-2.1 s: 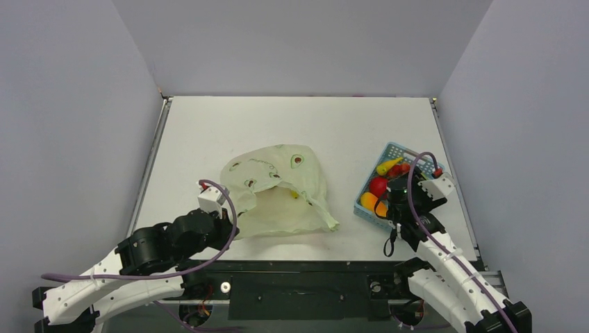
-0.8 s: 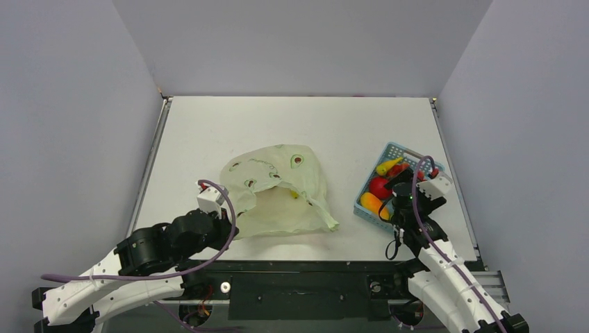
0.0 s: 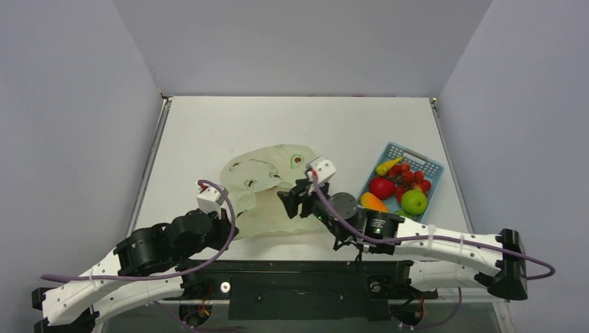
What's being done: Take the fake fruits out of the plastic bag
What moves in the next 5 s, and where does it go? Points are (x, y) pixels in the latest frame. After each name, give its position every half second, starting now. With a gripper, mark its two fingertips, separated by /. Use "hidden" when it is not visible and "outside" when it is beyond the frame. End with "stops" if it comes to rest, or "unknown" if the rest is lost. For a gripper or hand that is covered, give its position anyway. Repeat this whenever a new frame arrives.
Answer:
pale green plastic bag: (277, 192) (277, 192) (276, 189) (274, 187) (271, 184) (272, 186) (274, 187) (274, 188) (275, 187) (286, 189) (297, 189)
yellow banana: hidden (281, 182) hidden hidden hidden hidden (272, 167) (279, 182) (291, 174) (325, 154) (354, 141)
small orange-brown fruit: hidden hidden hidden hidden hidden hidden hidden hidden (267, 179) hidden (288, 188)
right gripper: (278, 192)/(290, 216) (269, 198)/(289, 196) (276, 180)/(298, 177) (280, 172)/(301, 171) (282, 169)/(300, 168) (284, 170)/(298, 170) (289, 179)/(300, 178) (295, 197)/(304, 193) (306, 197)/(317, 191) (334, 181)/(345, 178) (355, 168)/(366, 169)

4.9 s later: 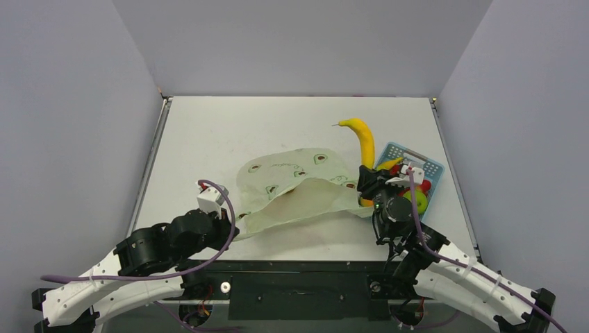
yellow banana: (361, 140) (301, 148) (307, 126) (403, 139) (407, 164) (397, 181) stops
left gripper: (238, 229)/(237, 234) (238, 229)/(237, 234) (238, 229)/(237, 234) (238, 229)/(237, 234) (237, 229)/(237, 234) (237, 229)/(237, 234) (238, 229)/(237, 234) (238, 229)/(237, 234) (239, 229)/(238, 233) (244, 227)/(242, 231) (270, 225)/(268, 229)
right gripper: (362, 167)/(373, 168) (309, 174)/(319, 171) (313, 155)/(324, 152) (393, 164)/(407, 164) (397, 185)/(410, 184) (383, 186)/(407, 175) (349, 160)/(355, 179) (305, 193)/(315, 211) (272, 218)/(286, 232) (279, 200)/(298, 204) (290, 188)/(311, 187)

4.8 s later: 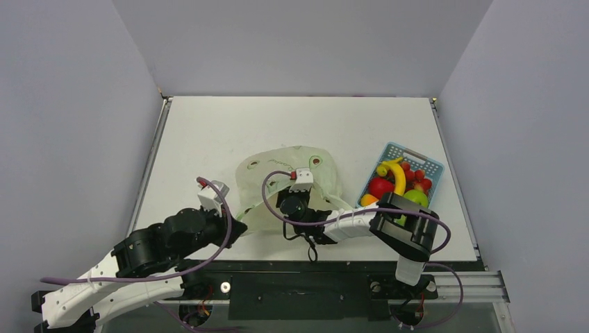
pale green plastic bag: (290, 191) (293, 194) (284, 195) (275, 193) (261, 188) (251, 185) (262, 189) (275, 190) (280, 187) (279, 184) (269, 180)
left gripper: (247, 225)/(245, 230) (282, 235)/(280, 240) (251, 239)/(249, 244) (237, 240)/(235, 244) (237, 238)/(235, 242) (237, 237)/(235, 242) (238, 237)/(236, 242) (242, 236)/(240, 241) (247, 236)/(245, 241) (252, 236)/(250, 240) (249, 231)/(248, 236)
right gripper: (283, 188)/(306, 186) (295, 188)/(315, 188) (285, 192)/(306, 184) (265, 195)/(284, 182) (247, 192)/(270, 182) (246, 184)/(268, 179) (268, 180)/(288, 177) (283, 182)/(305, 181) (275, 186)/(302, 181) (268, 185)/(296, 179) (266, 176)/(289, 172)

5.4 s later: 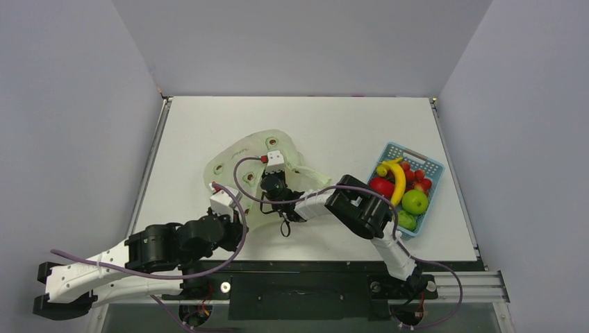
pale green plastic bag: (260, 177) (283, 180) (296, 183) (291, 181) (289, 179) (294, 177) (291, 180) (283, 185) (280, 188) (283, 189) (286, 190)
red apple: hidden hidden hidden hidden (263, 161) (273, 155) (278, 155) (280, 160) (282, 163) (285, 166) (287, 169)
left gripper: (248, 228)/(246, 233) (261, 225)/(259, 230) (262, 206)/(253, 219) (262, 174)/(247, 185) (265, 157)/(249, 167) (271, 157)/(255, 173) (276, 154)/(260, 170) (281, 149)/(265, 160) (285, 149)/(270, 157) (289, 156)/(273, 163) (294, 163)/(277, 168)
right gripper: (264, 168)/(283, 166) (288, 165)/(307, 164) (302, 164)/(321, 163) (296, 165)/(316, 163) (290, 164)/(312, 162) (286, 162)/(309, 160) (283, 164)/(306, 162) (280, 169)/(303, 167) (278, 175)/(302, 174) (277, 184)/(301, 182) (277, 193)/(300, 190)

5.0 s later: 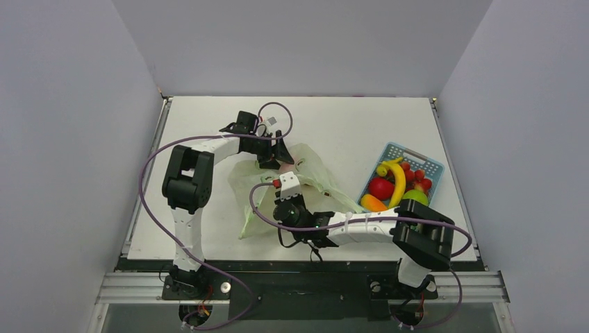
pale green plastic bag: (286, 190) (285, 191) (286, 189) (286, 186) (284, 184) (289, 188) (289, 191) (290, 194) (291, 195) (295, 195) (298, 198)
red apple: (287, 169) hidden hidden hidden hidden hidden hidden (305, 185) (342, 164) (382, 156) hidden
left gripper: (294, 163)/(277, 168) (295, 161)/(278, 168) (294, 157)/(278, 166) (292, 154)/(278, 163) (291, 153)/(277, 162) (293, 157)/(275, 167) (294, 162)/(275, 170) (297, 167)/(275, 174) (298, 169)/(275, 175) (293, 161)/(275, 168) (287, 149)/(273, 158)
right gripper: (277, 193)/(300, 190) (280, 182)/(304, 180) (284, 168)/(309, 166) (285, 159)/(310, 157) (284, 156)/(308, 154) (286, 164)/(310, 162) (288, 174)/(304, 180) (303, 178)/(307, 200) (342, 164)/(343, 184) (380, 153)/(375, 173) (397, 156)/(405, 167)

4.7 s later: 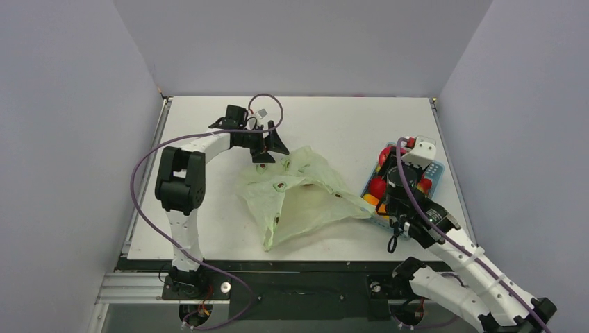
pale green plastic bag: (296, 196) (299, 200) (299, 200) (299, 200) (297, 199) (294, 196) (294, 195) (294, 191) (294, 185) stops
red apple: (391, 158) hidden hidden hidden (418, 177) stops
left gripper: (288, 153)/(274, 162) (286, 146)/(271, 154) (288, 149)/(274, 156) (295, 156)/(280, 163) (301, 164)/(285, 169) (301, 169)/(284, 175) (301, 169)/(284, 174) (299, 166)/(282, 173) (296, 160)/(281, 167) (295, 154)/(281, 163) (296, 154)/(280, 162)
right gripper: (389, 152)/(382, 172) (404, 159)/(427, 163) (402, 165)/(422, 169) (373, 162)/(382, 175) (343, 166)/(344, 188) (314, 201)/(321, 222) (295, 199)/(319, 194) (297, 180)/(321, 177) (298, 165)/(322, 163) (296, 160)/(318, 159) (298, 161)/(323, 157)

